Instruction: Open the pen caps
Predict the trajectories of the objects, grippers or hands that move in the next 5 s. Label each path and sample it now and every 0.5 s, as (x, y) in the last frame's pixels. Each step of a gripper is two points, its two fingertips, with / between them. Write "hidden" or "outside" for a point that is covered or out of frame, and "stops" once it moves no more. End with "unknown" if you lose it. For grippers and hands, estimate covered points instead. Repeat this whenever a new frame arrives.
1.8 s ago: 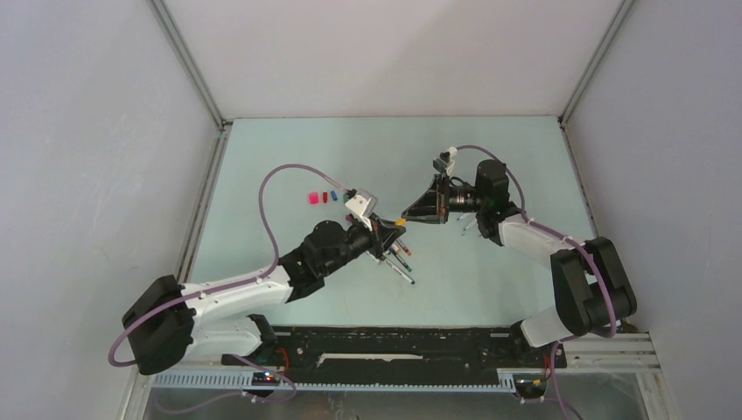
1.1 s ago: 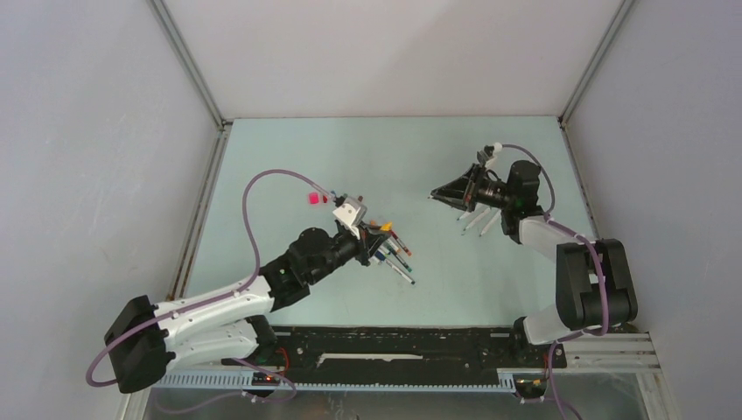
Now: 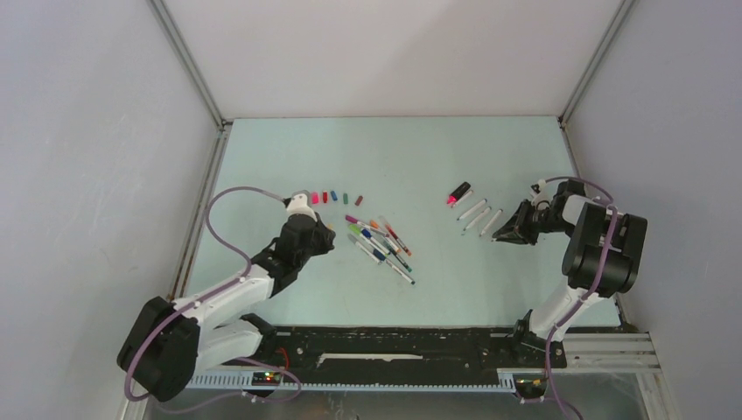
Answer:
red pen: (397, 237) (397, 237) (397, 237) (397, 237) (397, 237) (397, 237) (397, 237) (397, 237) (405, 234) (418, 226) (419, 232)
robot's left gripper: (331, 233)/(331, 233) (364, 211)/(364, 211) (377, 203)/(377, 203) (369, 203)/(378, 205) (359, 188)/(370, 190) (316, 205)/(346, 206) (316, 213)/(344, 212) (316, 215)/(344, 214) (317, 214)/(345, 213) (350, 226)/(371, 228) (377, 234)/(390, 232)
robot's right gripper: (495, 236)/(496, 237) (494, 237)/(500, 243) (494, 231)/(499, 237) (487, 223)/(493, 227) (448, 229)/(454, 219) (405, 239)/(414, 218) (401, 240)/(408, 230) (401, 247)/(408, 239) (413, 238)/(413, 238) (425, 233)/(425, 233) (430, 234)/(430, 234)

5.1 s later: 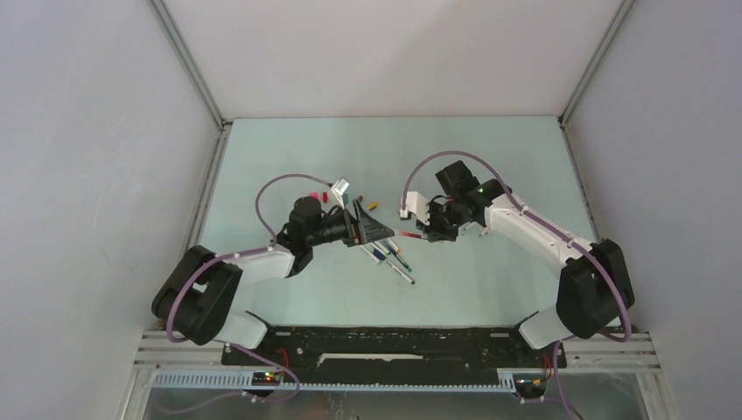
red pen: (417, 236) (420, 241) (419, 241) (415, 225) (416, 206) (416, 198) (424, 196) (424, 198) (418, 204) (419, 204) (432, 186)
robot's left gripper: (381, 234)/(393, 232) (398, 240)/(403, 239) (403, 246)/(403, 246) (403, 234)/(403, 234) (403, 219)/(403, 219) (405, 212)/(405, 212) (413, 214)/(413, 215) (403, 215)/(418, 226) (407, 231)/(414, 237) (415, 241)/(415, 241) (411, 262)/(411, 262)
robot's right gripper: (429, 238)/(429, 238) (426, 242)/(426, 242) (427, 243)/(427, 241) (436, 230)/(438, 217) (437, 210)/(441, 205) (417, 200)/(420, 201) (418, 195)/(418, 195) (421, 194)/(421, 194) (412, 204)/(412, 204) (412, 209)/(412, 208) (430, 158)/(430, 157)

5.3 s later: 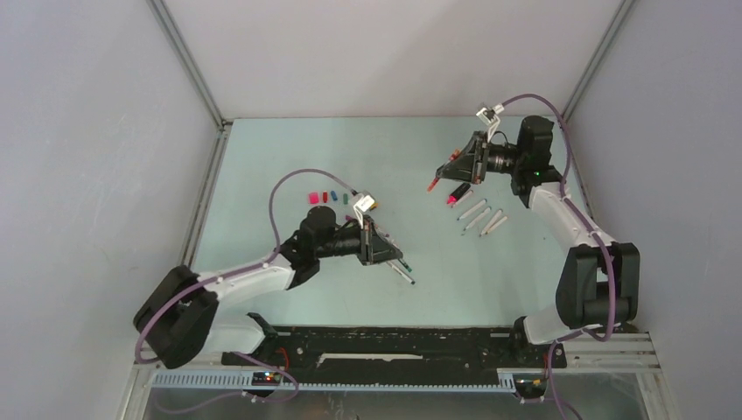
red pen: (443, 171) (457, 190) (471, 209) (493, 226) (509, 236) (511, 238) (509, 238) (499, 230) (496, 227) hidden hidden
robot's left gripper: (401, 252)/(401, 252) (367, 228)/(367, 228) (351, 235)/(352, 235) (337, 245)/(338, 245) (326, 240)/(326, 240) (353, 221)/(354, 221) (388, 210)/(388, 210) (383, 210)/(391, 210) (363, 188)/(377, 190) (303, 232)/(330, 226) (295, 233)/(321, 223)
robot's right gripper: (436, 172)/(436, 171) (443, 199)/(443, 199) (445, 212)/(446, 212) (491, 233)/(491, 233) (508, 238)/(509, 239) (508, 239)/(508, 240) (506, 238)/(508, 240) (506, 230)/(511, 235) (442, 228)/(449, 208) (382, 219)/(384, 209) (376, 228)/(379, 219)

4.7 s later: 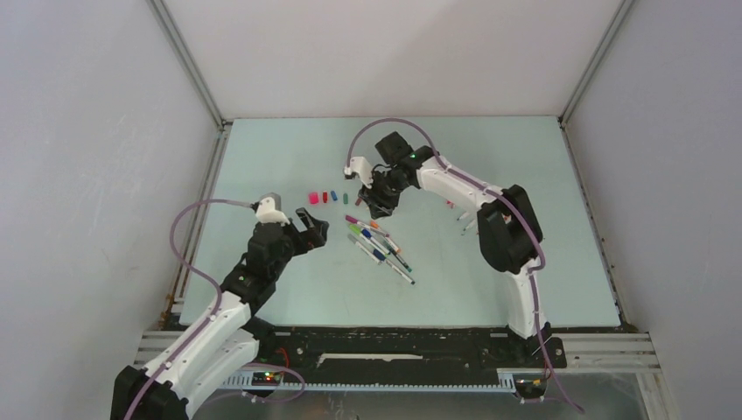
magenta pen cap: (351, 218) (351, 218) (350, 217) (350, 217) (346, 223) (361, 209) (369, 215) (376, 220) (375, 219) (372, 212) (359, 177)
white marker with magenta tip: (372, 227) (372, 227) (371, 227) (371, 226) (369, 228) (387, 217) (394, 225) (399, 232) (397, 232) (406, 232) (462, 240)
white marker with orange tip: (388, 239) (389, 238) (389, 237) (390, 235) (398, 225) stops
robot's left gripper: (299, 231)/(325, 223) (294, 236)/(320, 226) (293, 238)/(318, 227) (290, 237)/(315, 225) (295, 240)/(319, 228) (320, 229)/(340, 221) (362, 225)/(372, 217) (372, 219)/(378, 213) (378, 213)/(378, 213) (360, 199)/(360, 199) (351, 163)/(351, 163)
robot's right gripper: (374, 217)/(376, 208) (374, 232)/(377, 223) (367, 229)/(370, 220) (362, 228)/(364, 222) (361, 227)/(361, 227) (378, 215)/(378, 215) (387, 231)/(387, 231) (386, 227)/(386, 227) (384, 231)/(385, 226) (386, 233)/(386, 233) (449, 242)/(450, 241)

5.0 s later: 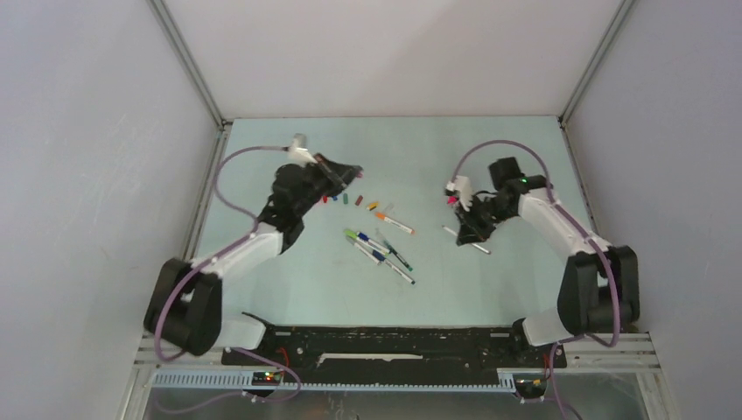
magenta pen cap: (358, 174) (410, 213) (406, 212) (403, 211) (399, 211) (394, 211) hidden hidden hidden hidden (394, 211)
white marker with magenta tip: (467, 240) (509, 256) hidden hidden hidden (502, 244) stops
robot's left gripper: (360, 169)/(360, 169) (416, 208)/(416, 208) (407, 211)/(409, 211) (405, 210)/(410, 212) (397, 193)/(408, 195) (342, 203)/(370, 205) (303, 226)/(331, 219) (308, 224)/(335, 217) (333, 223)/(352, 213) (351, 219)/(363, 206) (366, 210)/(371, 202)
robot's right gripper: (458, 241)/(458, 241) (500, 256)/(500, 254) (500, 246)/(499, 243) (498, 247)/(497, 242) (481, 249)/(478, 235) (413, 234)/(417, 223) (395, 227)/(400, 220) (400, 228)/(401, 226) (401, 236)/(401, 236) (393, 229)/(393, 229) (388, 232)/(388, 232)

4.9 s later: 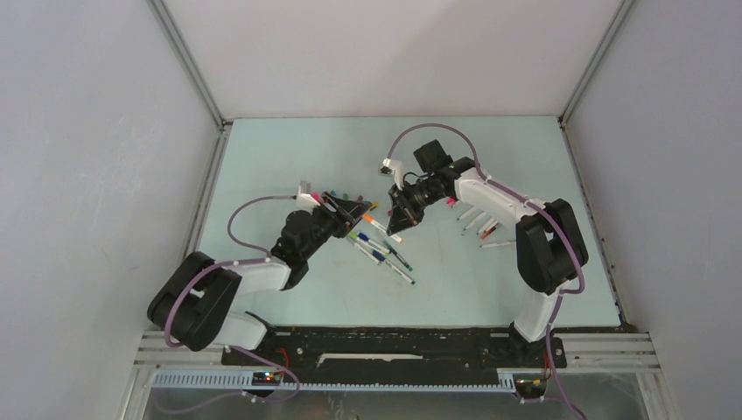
orange pen cap: (368, 217) (370, 216) (372, 215) (374, 214) (334, 168) (398, 211) (409, 226) (412, 229) hidden hidden hidden
white marker with orange tip: (386, 231) (388, 230) (389, 229) (391, 228) (439, 248) (495, 264) stops
robot's left gripper: (364, 211)/(369, 202) (373, 210)/(375, 207) (378, 208)/(378, 208) (378, 200)/(378, 200) (332, 153)/(332, 153) (407, 208)/(407, 208) (410, 223)/(414, 223) (395, 216)/(409, 218) (330, 215)/(361, 213) (309, 229)/(338, 222) (308, 230)/(337, 223)
robot's right gripper: (389, 232)/(389, 232) (388, 232)/(388, 232) (385, 234)/(389, 229) (384, 229)/(385, 229) (433, 251)/(433, 250) (493, 267)/(493, 266) (495, 261)/(495, 258) (480, 262)/(478, 253) (403, 244)/(406, 238) (395, 254)/(400, 249) (399, 249)/(403, 245)

